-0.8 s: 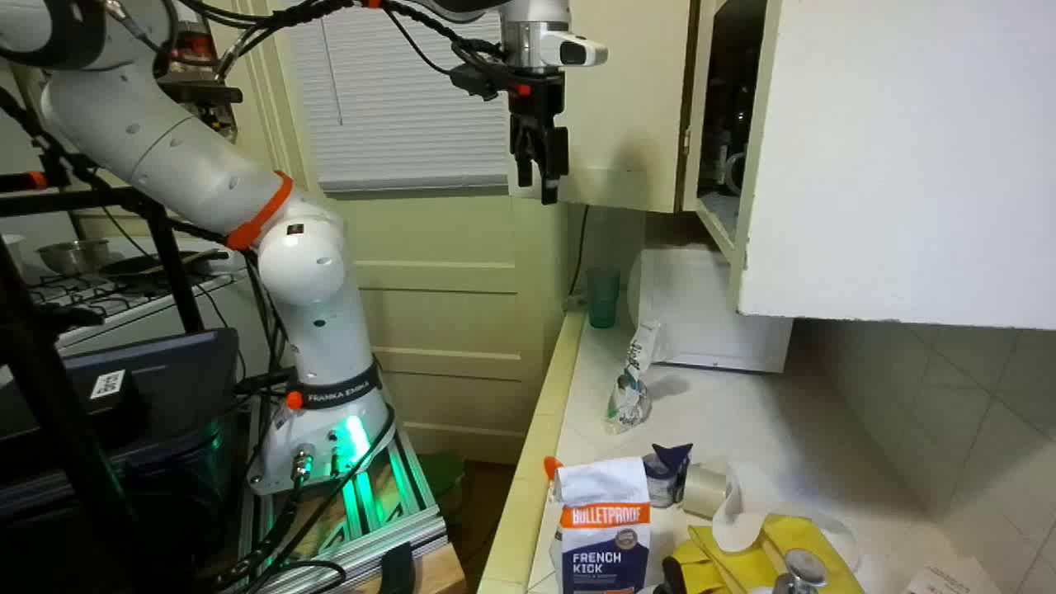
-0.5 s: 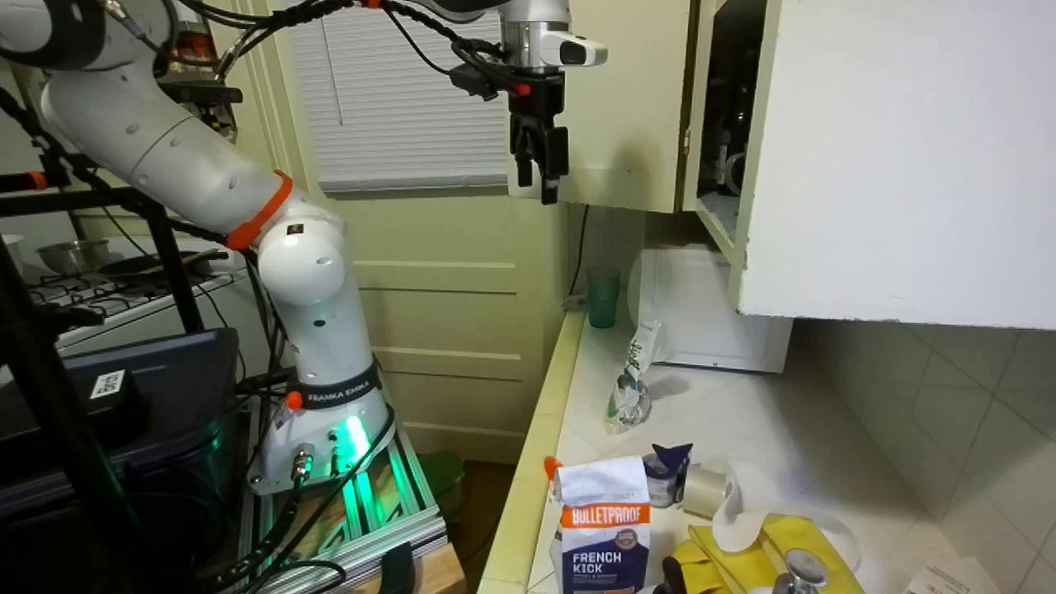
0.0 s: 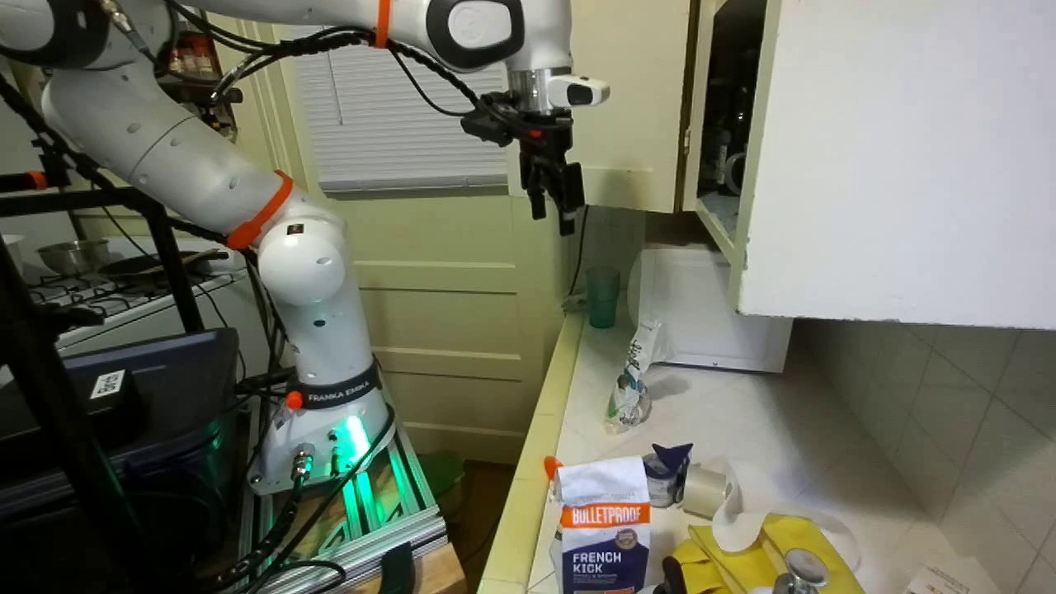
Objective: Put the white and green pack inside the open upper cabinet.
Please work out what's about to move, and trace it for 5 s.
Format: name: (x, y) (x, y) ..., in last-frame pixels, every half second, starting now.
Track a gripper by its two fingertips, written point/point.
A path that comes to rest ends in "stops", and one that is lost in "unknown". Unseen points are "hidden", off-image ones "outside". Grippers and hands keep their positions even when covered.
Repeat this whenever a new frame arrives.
white and green pack: (632, 380) (632, 380) (632, 380) (632, 380) (632, 380) (632, 380) (632, 380) (632, 380) (633, 381) (635, 379) (641, 360)
gripper: (568, 235)/(541, 221) (613, 262)/(582, 255) (623, 264)/(592, 257) (647, 298)/(626, 286) (640, 329)/(626, 310) (642, 330)/(628, 311) (631, 338)/(619, 317) (645, 344)/(630, 322) (648, 353)/(639, 342) (647, 349)/(646, 348) (655, 326)/(654, 325)

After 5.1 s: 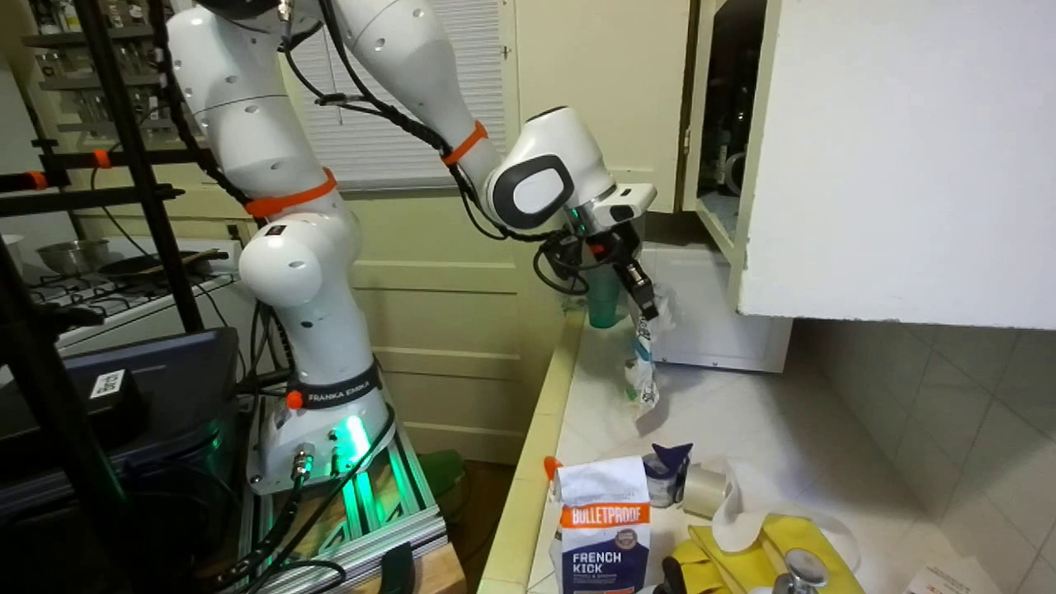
white and green pack: (644, 353) (637, 311) (652, 252) (674, 192) (700, 150) (729, 139) (761, 130) hidden hidden hidden hidden
gripper: (652, 317)/(652, 317) (645, 275)/(645, 274) (655, 214)/(655, 214) (667, 150)/(666, 150) (691, 86)/(691, 86) (726, 75)/(726, 75) (767, 105)/(766, 105) (792, 84)/(775, 93) (772, 62)/(738, 84) (721, 94)/(695, 108) (669, 122)/(652, 129)

